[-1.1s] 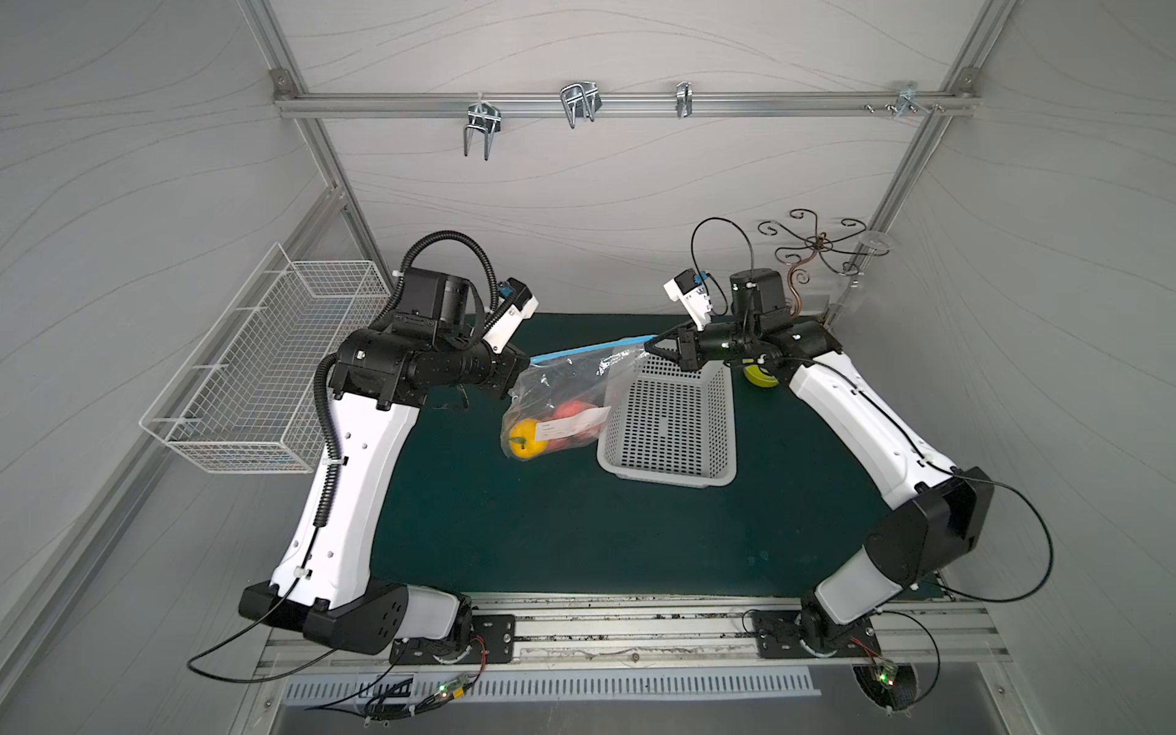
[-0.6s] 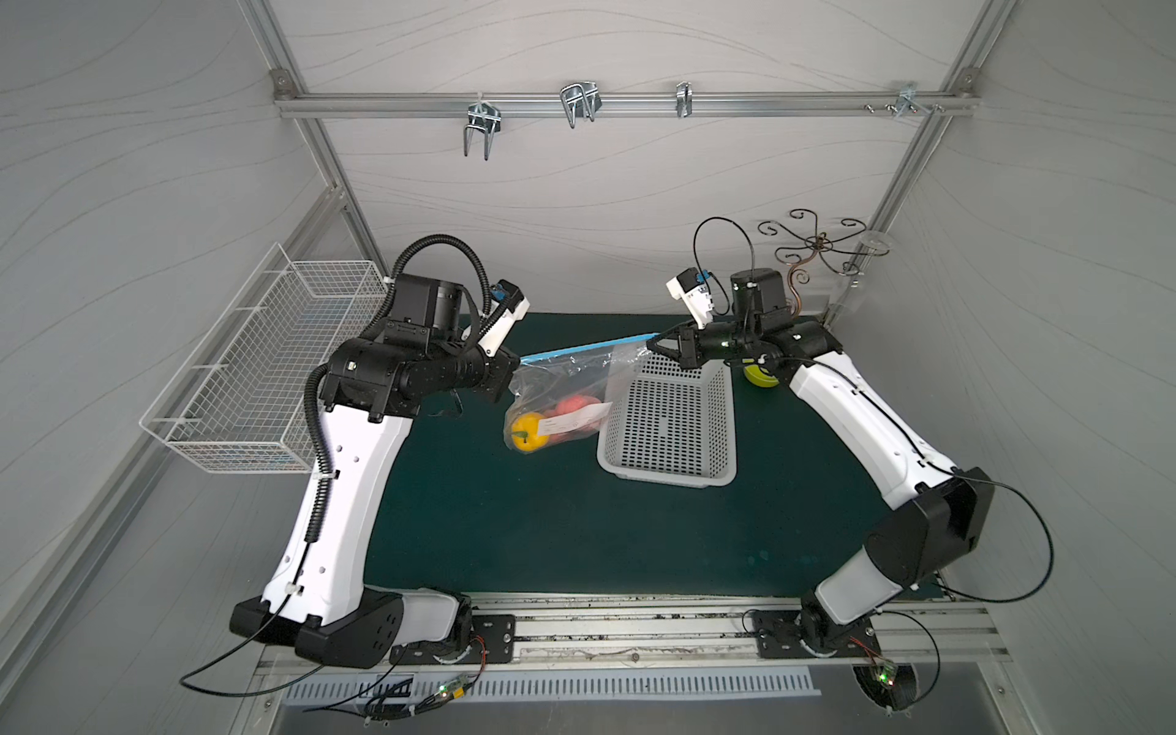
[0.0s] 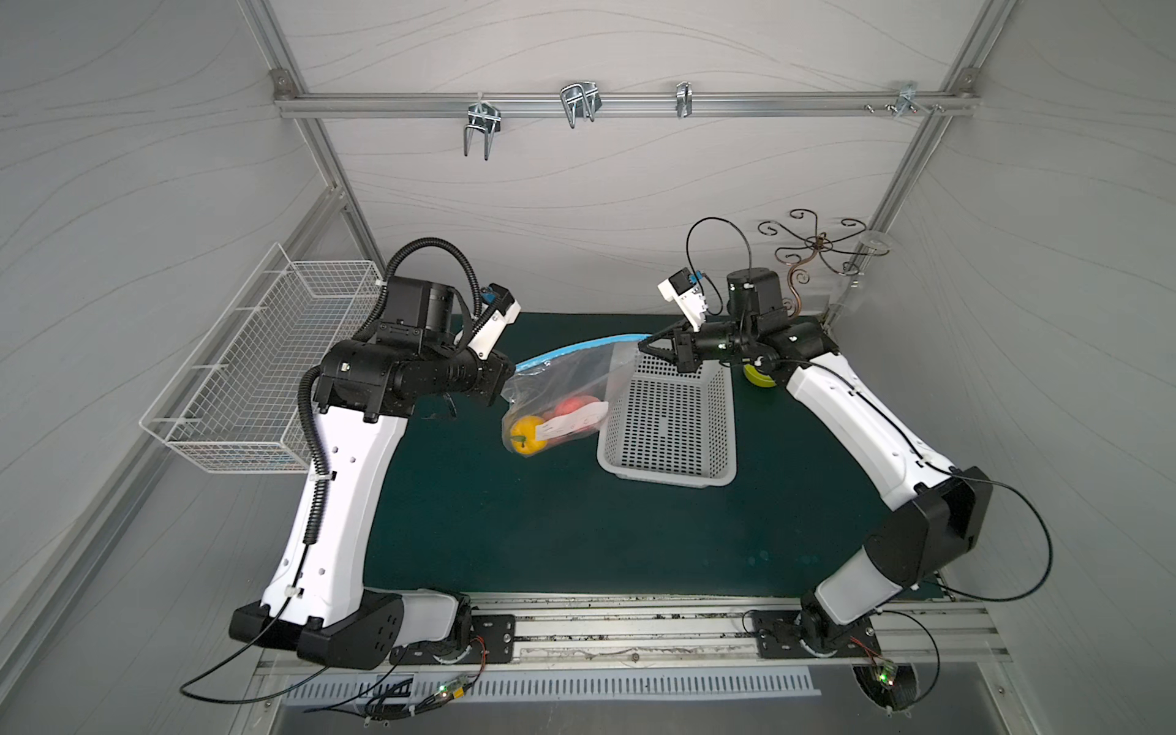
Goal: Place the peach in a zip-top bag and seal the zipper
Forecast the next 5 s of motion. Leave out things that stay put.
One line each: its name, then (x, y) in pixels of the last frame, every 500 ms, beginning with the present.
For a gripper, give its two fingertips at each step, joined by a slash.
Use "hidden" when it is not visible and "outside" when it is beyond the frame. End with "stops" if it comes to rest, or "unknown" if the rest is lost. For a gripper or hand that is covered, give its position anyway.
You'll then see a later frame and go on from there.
clear zip-top bag with fruit: (564, 393) (554, 410) (551, 402) (548, 404) (549, 411) (509, 397) hidden (448, 369) (469, 363) (484, 358) (494, 357)
left gripper: (513, 367)/(509, 375) (547, 382)/(547, 390) (558, 379)/(555, 390) (559, 380)/(558, 391) (553, 379)/(551, 388) (498, 368)/(499, 373) (463, 361)/(468, 362) (503, 372)/(509, 372) (536, 369)/(542, 369) (551, 367)/(559, 360) (552, 369)/(567, 347)
right gripper: (639, 342)/(639, 347) (618, 358)/(618, 364) (611, 360)/(611, 367) (607, 363)/(607, 371) (606, 367)/(606, 375) (614, 364)/(613, 374) (625, 366)/(623, 375) (640, 369)/(638, 378) (665, 369)/(663, 377) (675, 368)/(673, 375) (683, 368)/(682, 377)

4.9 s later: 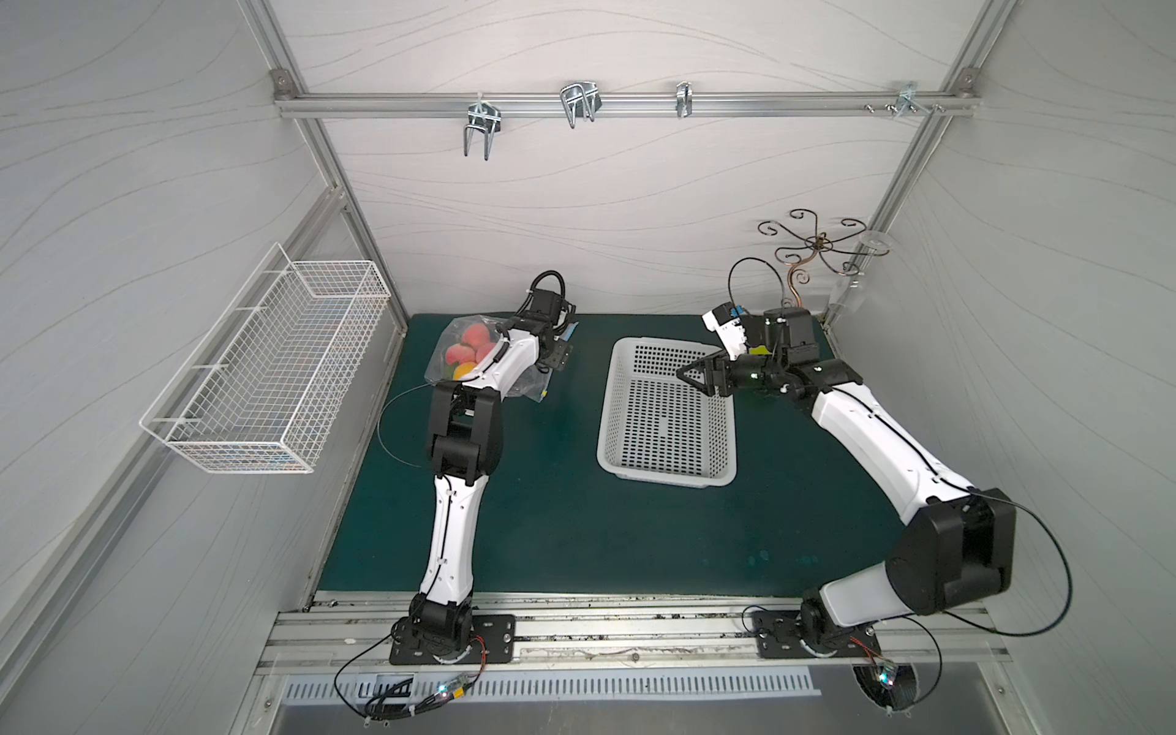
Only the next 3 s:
left gripper: (553, 371)/(570, 349) (542, 356)/(548, 333) (513, 406)/(514, 388) (489, 447)/(491, 432) (495, 456)/(494, 435) (505, 458)/(503, 437) (507, 447)/(504, 427)
right gripper: (680, 367)/(678, 377) (707, 371)/(709, 379) (748, 386)/(748, 401) (759, 408)/(759, 428) (768, 409)/(768, 430) (757, 432)/(758, 455) (745, 424)/(745, 444)

